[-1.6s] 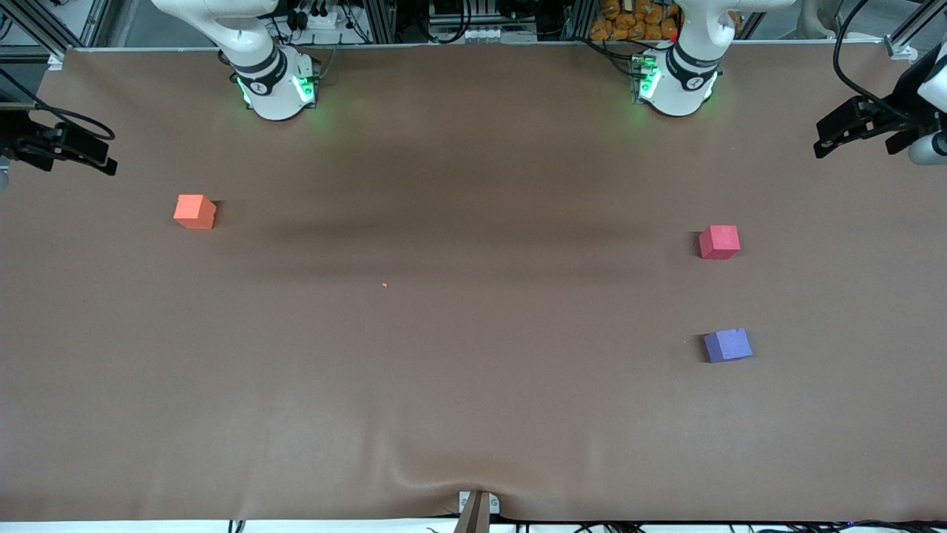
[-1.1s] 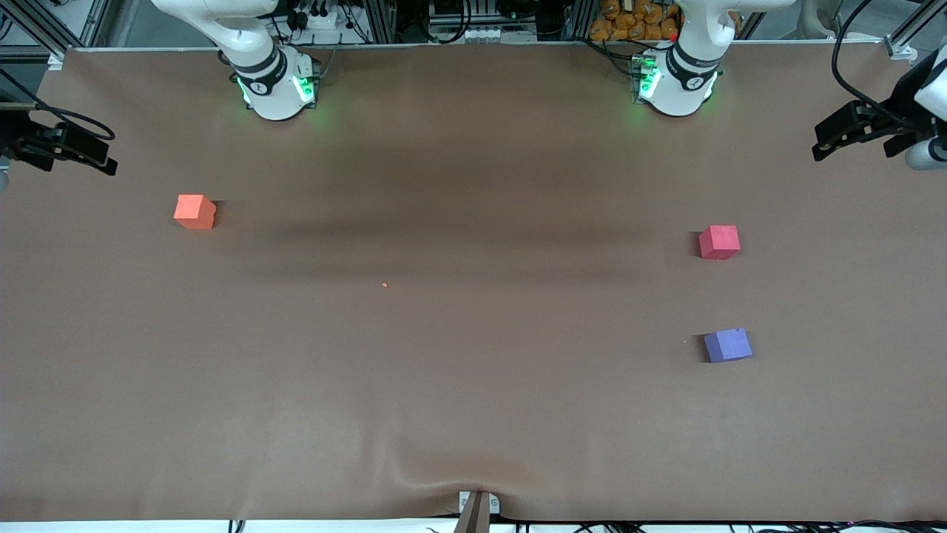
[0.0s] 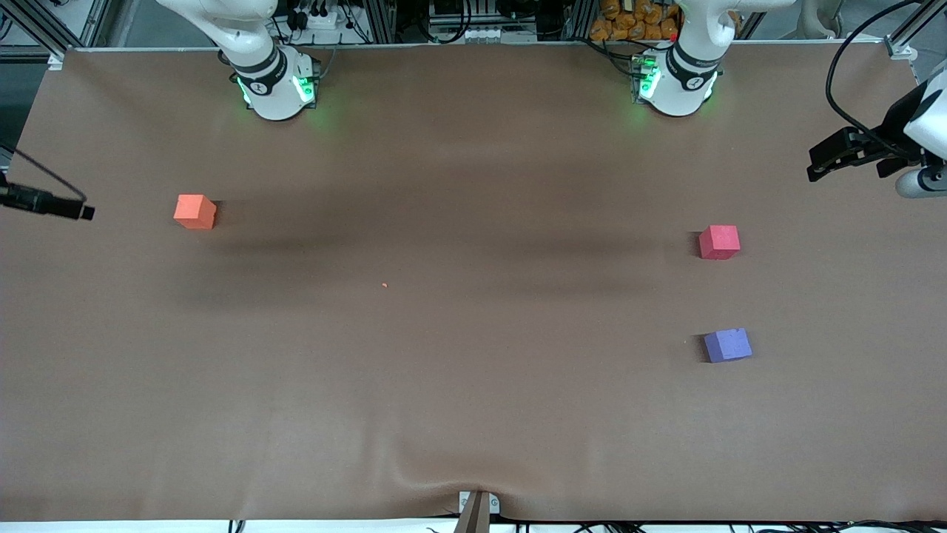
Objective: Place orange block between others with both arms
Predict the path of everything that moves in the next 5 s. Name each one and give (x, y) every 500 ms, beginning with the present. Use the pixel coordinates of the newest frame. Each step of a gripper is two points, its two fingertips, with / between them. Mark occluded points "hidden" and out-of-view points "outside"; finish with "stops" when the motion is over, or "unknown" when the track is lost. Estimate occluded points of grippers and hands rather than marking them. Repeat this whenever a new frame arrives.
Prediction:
orange block: (195, 212) (195, 212) (195, 212) (195, 212) (195, 212) (195, 211) (189, 209) (184, 207) (180, 205) (191, 212) (230, 239)
robot's left gripper: (812, 177)/(876, 172) (808, 184)/(872, 179) (805, 192)/(868, 188) (800, 199)/(862, 195) (793, 210)/(854, 206) (790, 210)/(851, 207) (791, 211)/(852, 207) (786, 211)/(847, 209) stops
robot's right gripper: (42, 201)/(90, 214) (82, 221)/(128, 233) (102, 210)/(149, 216) (140, 221)/(182, 222) (150, 224)/(190, 221) (159, 224)/(196, 221) (154, 213)/(190, 214) (154, 204)/(187, 210) (166, 204)/(188, 209) (176, 211)/(195, 213) (217, 243)/(238, 243)

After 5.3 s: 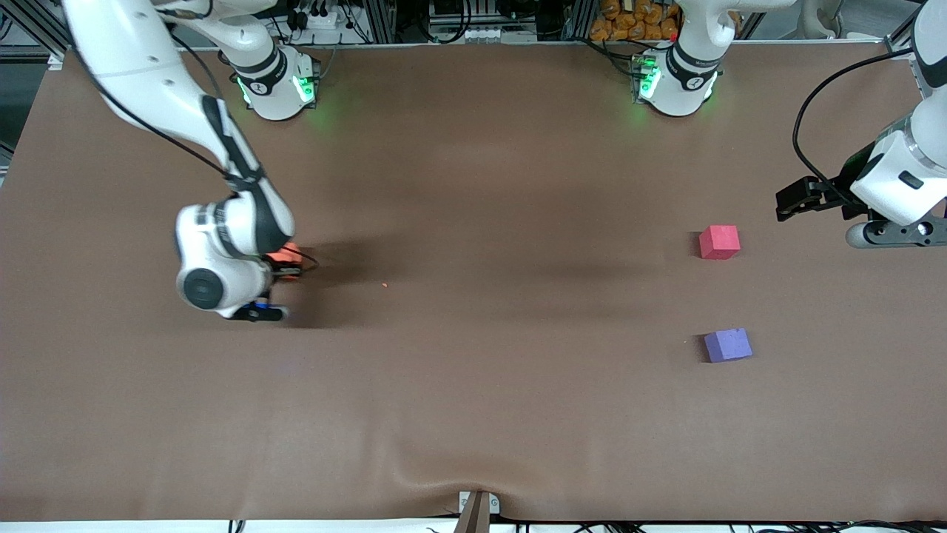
orange block: (284, 261) (355, 265) (401, 264) (412, 270) (423, 276) stops
robot's left gripper: (781, 216)/(841, 214) (780, 217)/(841, 214) (778, 219)/(838, 217) (757, 234)/(816, 233) (709, 261)/(764, 263) (606, 279)/(658, 281) (516, 288)/(562, 288) (447, 279)/(490, 276) (409, 280)/(449, 278) stops
robot's right gripper: (271, 264)/(293, 264) (344, 268)/(365, 269) (391, 268)/(413, 270) (413, 278)/(437, 281) (406, 280)/(445, 283) (333, 291)/(376, 298) (234, 293)/(280, 292) (142, 272)/(190, 264) (97, 258)/(149, 253) (72, 246)/(125, 242) (69, 246)/(122, 242)

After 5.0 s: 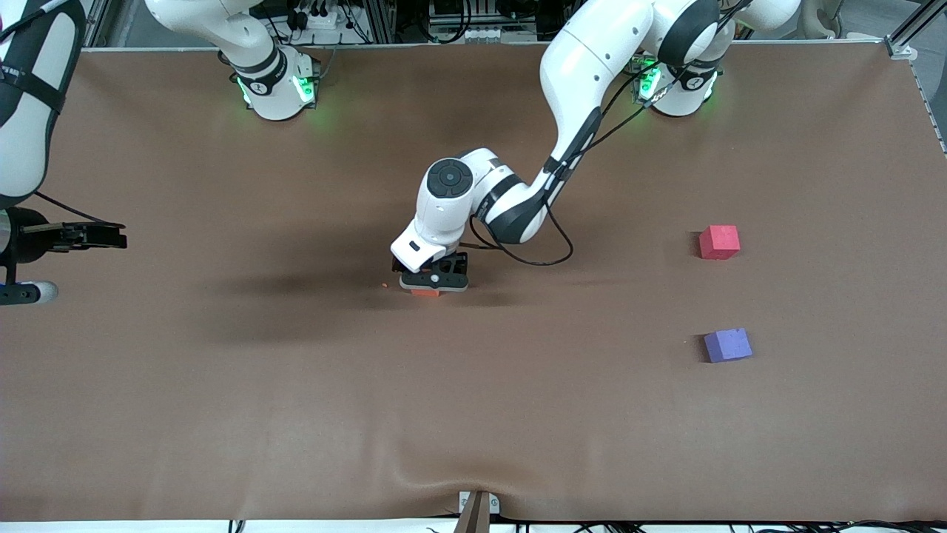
orange block: (425, 277) (425, 277) (425, 278) (425, 290) (478, 289) (530, 292) (576, 301) (613, 310) (648, 316) (676, 302) (703, 291)
robot's left gripper: (406, 276)/(445, 279) (404, 274)/(443, 278) (406, 272)/(441, 276) (410, 284)/(434, 287) (449, 289)/(477, 288) (520, 286)/(548, 280) (559, 298)/(586, 288) (598, 312)/(623, 299) (636, 319)/(660, 308) (672, 307)/(694, 298) (695, 292)/(716, 287)
robot's right gripper: (70, 246)/(123, 242) (47, 252)/(99, 245) (81, 241)/(135, 237) (70, 213)/(127, 212) (62, 206)/(120, 206) (37, 185)/(96, 188) (33, 187)/(91, 191) (32, 189)/(90, 193) (23, 196)/(82, 201) (20, 199)/(80, 203) (30, 203)/(89, 207)

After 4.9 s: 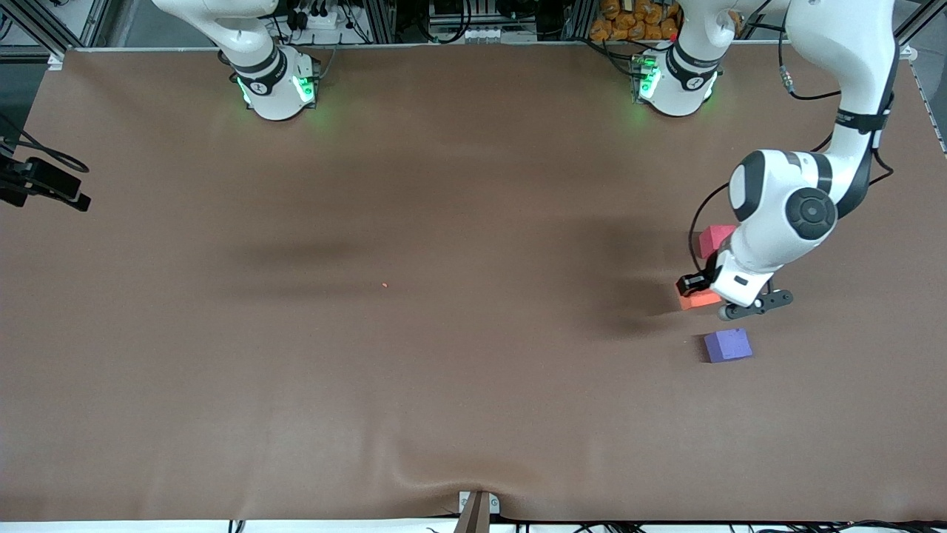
orange block: (698, 292) (720, 287) (724, 290) stops
robot's left gripper: (686, 293)/(708, 287) (712, 286)/(734, 284) (716, 290)/(737, 289) (710, 294)/(732, 293) (707, 295)/(729, 295) (701, 296)/(739, 295) (719, 301)/(761, 301) (745, 286)/(793, 287) (732, 268)/(783, 266) (760, 261)/(815, 258) (773, 243)/(832, 241)
robot's right gripper: (27, 202)/(86, 206) (36, 205)/(94, 208) (34, 207)/(93, 210) (37, 208)/(97, 210) (46, 209)/(105, 211) (46, 209)/(105, 211) (47, 210)/(106, 211) (50, 210)/(110, 211) stops

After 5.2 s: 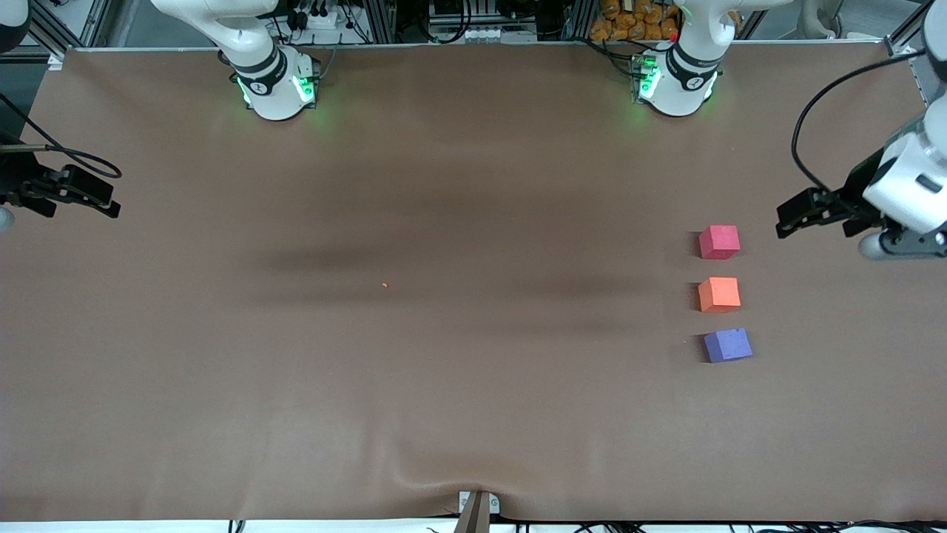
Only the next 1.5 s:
robot's left gripper: (781, 234)/(842, 232) (787, 187)/(852, 186) (780, 181)/(842, 180) (778, 183)/(839, 181)

